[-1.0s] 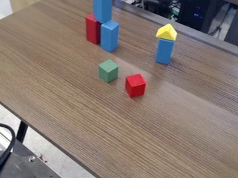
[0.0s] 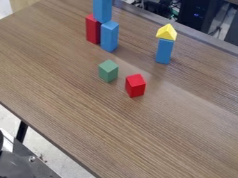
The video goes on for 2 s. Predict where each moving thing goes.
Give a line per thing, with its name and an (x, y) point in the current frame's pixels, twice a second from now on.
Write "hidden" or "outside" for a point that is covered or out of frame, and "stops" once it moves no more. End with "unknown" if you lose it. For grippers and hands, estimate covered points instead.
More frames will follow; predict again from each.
tall red block: (94, 29) (94, 29) (94, 29) (82, 29) (70, 30)
tall blue block: (102, 8) (102, 8) (102, 8) (107, 17) (112, 26)

